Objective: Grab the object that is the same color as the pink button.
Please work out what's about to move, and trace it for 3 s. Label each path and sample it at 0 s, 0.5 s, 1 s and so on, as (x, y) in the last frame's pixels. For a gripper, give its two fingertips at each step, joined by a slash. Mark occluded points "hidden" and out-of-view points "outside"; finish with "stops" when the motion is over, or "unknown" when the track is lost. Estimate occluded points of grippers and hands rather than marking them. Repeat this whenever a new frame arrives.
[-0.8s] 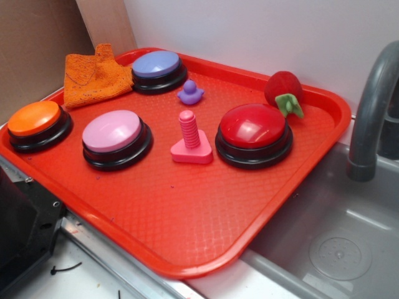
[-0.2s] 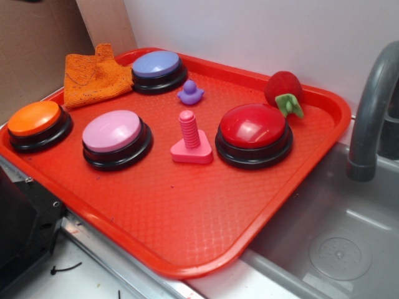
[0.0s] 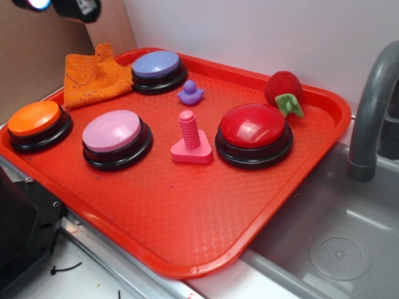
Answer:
pink toy bolt: (191, 143) (191, 143) (191, 143) (189, 137) (186, 131) (178, 116) (145, 37)
robot's right gripper: (47, 6)/(85, 13) (130, 64)/(166, 71) (165, 107)/(201, 122) (173, 135)/(208, 154) (181, 133)/(204, 143) (180, 122)/(198, 128) (143, 26)/(165, 30)

